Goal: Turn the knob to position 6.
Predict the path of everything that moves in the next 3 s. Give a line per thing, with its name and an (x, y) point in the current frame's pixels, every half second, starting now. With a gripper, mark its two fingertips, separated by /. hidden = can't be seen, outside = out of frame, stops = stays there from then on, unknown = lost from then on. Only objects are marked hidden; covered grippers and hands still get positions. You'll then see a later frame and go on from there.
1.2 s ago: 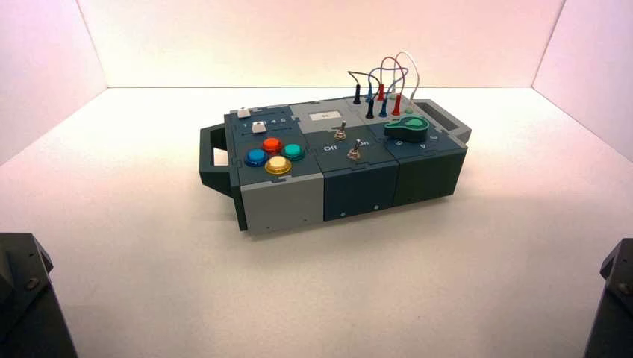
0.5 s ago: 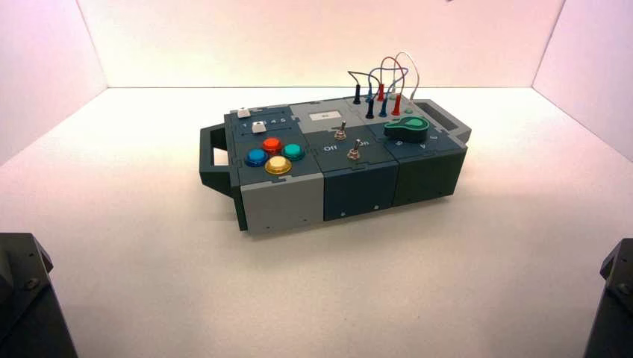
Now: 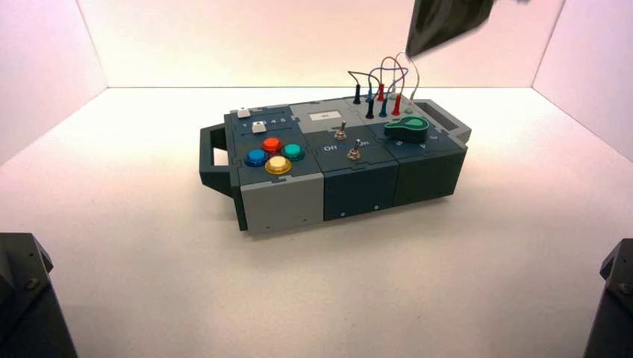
robot's right gripper: (419, 42)/(419, 42) (410, 98)/(410, 98) (400, 126)/(400, 126) (401, 125)/(401, 125) (393, 127)/(393, 127) (392, 119)/(392, 119) (390, 79)/(390, 79)

